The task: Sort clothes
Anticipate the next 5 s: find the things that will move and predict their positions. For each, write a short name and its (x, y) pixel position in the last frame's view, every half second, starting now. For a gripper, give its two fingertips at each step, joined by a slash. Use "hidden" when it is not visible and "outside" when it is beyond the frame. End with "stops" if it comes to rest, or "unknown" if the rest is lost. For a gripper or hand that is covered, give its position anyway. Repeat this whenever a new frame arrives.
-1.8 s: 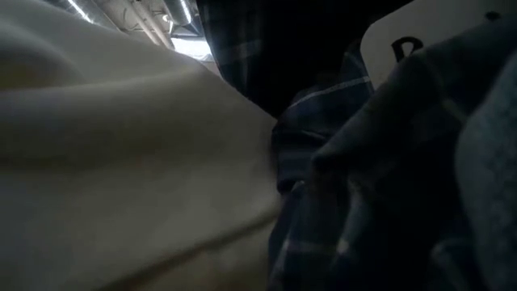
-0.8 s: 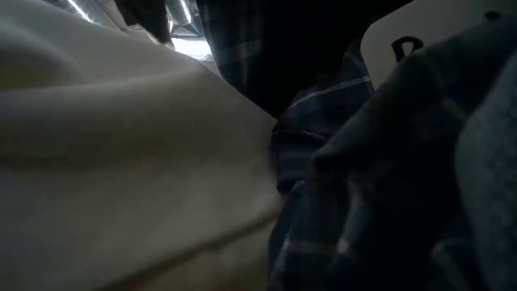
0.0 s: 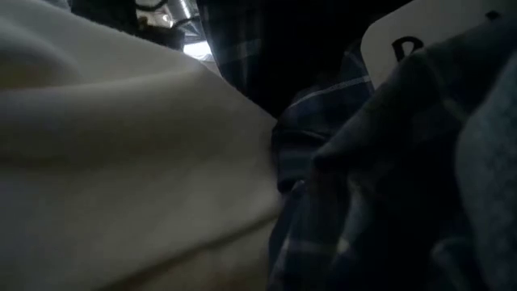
olive khaki garment: hidden hidden hidden hidden (153, 28) (152, 32) (151, 36) (149, 40) (144, 48) (140, 56) (137, 61)
left gripper: (149, 101)/(121, 97) (137, 105)/(117, 101) outside outside outside outside outside outside outside outside (158, 62)/(132, 58)

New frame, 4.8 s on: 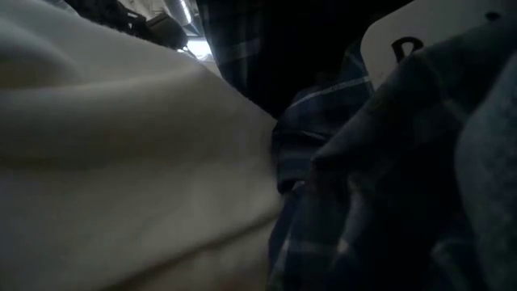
left gripper: (153, 69)/(133, 65) (165, 51)/(131, 48) (176, 33)/(129, 32) (160, 38)/(117, 35) (115, 65)/(90, 57) (91, 76)/(63, 68) (90, 102)/(65, 97) (105, 137)/(85, 137) (111, 123)/(94, 123) (117, 109)/(103, 109) (121, 89)/(109, 89)

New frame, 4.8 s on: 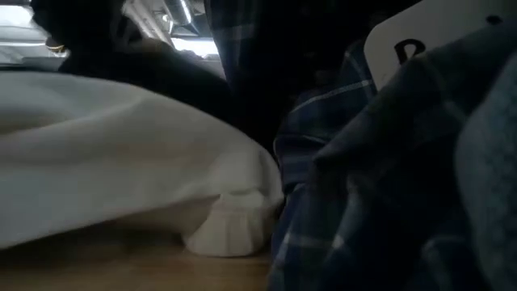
white garment: (129, 160) (120, 141) (111, 123) (116, 102) (144, 77) (147, 74) (168, 71) (175, 82) (182, 93) (201, 103) (219, 113)
black garment: (174, 109) (175, 101) (177, 94) (186, 88) (206, 85) (208, 85) (212, 85) (209, 85) (206, 85) (176, 98) (145, 111)
blue plaid garment: (358, 154) (358, 153) (359, 152) (360, 151) (360, 150) (360, 150) (362, 148) (363, 147) (364, 145) (366, 145) (369, 144)
left gripper: (121, 101)/(109, 101) (121, 70)/(109, 70) (121, 39)/(109, 39) (126, 16)/(114, 16) (137, 4)/(125, 6) (149, 2)/(137, 4) (170, 6)/(158, 10) (186, 15)/(174, 19) (202, 24)/(190, 28) outside outside

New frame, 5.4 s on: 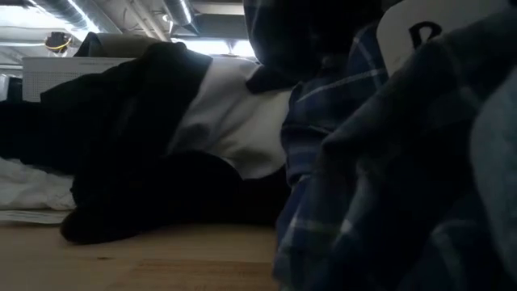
white garment: (234, 121) (238, 123) (242, 126) (242, 127) (228, 121) (200, 113) (165, 116) (154, 119) stops
black garment: (121, 121) (121, 121) (121, 134) (121, 135) (111, 108) (99, 82) (103, 119) (105, 133) stops
left gripper: outside (163, 63)/(149, 63) (177, 103)/(158, 106) (171, 111)/(158, 113) (173, 48)/(161, 52) outside (168, 27)/(202, 5) (166, 51)/(195, 46) (125, 65)/(149, 57) (133, 101)/(158, 89) (143, 94)/(164, 86)

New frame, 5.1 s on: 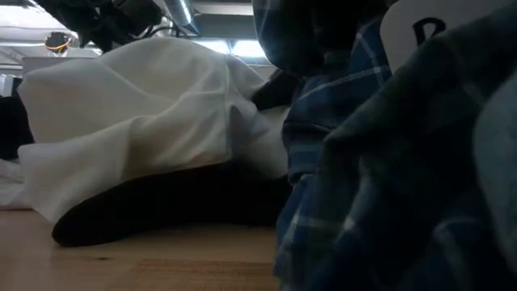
white garment: (153, 120) (153, 120) (153, 120) (153, 120) (150, 124) (152, 133) (163, 132) hidden hidden hidden hidden
black garment: (105, 133) (105, 133) (105, 133) (105, 133) (105, 133) (117, 136) (128, 137) (155, 137) (162, 137) stops
blue plaid garment: (374, 141) (374, 141) (374, 141) (375, 139) (381, 133) (370, 149) (365, 153) (366, 147) stops
left gripper: (145, 93)/(166, 85) (166, 69)/(186, 65) outside outside (53, 125)/(36, 133) (80, 147)/(64, 152) (100, 152)/(89, 158) (108, 150)/(99, 156) stops

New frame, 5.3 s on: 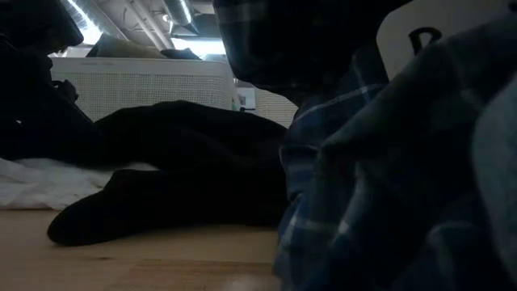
black garment: (162, 137) (162, 137) (162, 138) (162, 139) (162, 140) (162, 138) (163, 130) (167, 120) (169, 110) (168, 104) (168, 100)
left gripper: (111, 150)/(103, 155) (111, 150)/(103, 155) (111, 150)/(103, 155) (111, 150)/(103, 155) (111, 150)/(103, 155) (115, 100)/(91, 112) (132, 42)/(87, 63) (164, 57)/(120, 80) (189, 65)/(147, 89) (179, 53)/(149, 73) (153, 53)/(129, 73)
right gripper: outside outside outside (222, 129)/(263, 137) (229, 138)/(256, 143) (236, 138)/(249, 140) (235, 117)/(245, 119) (228, 86)/(238, 88) (222, 58)/(231, 60) (218, 43)/(228, 45) (212, 28)/(221, 31)

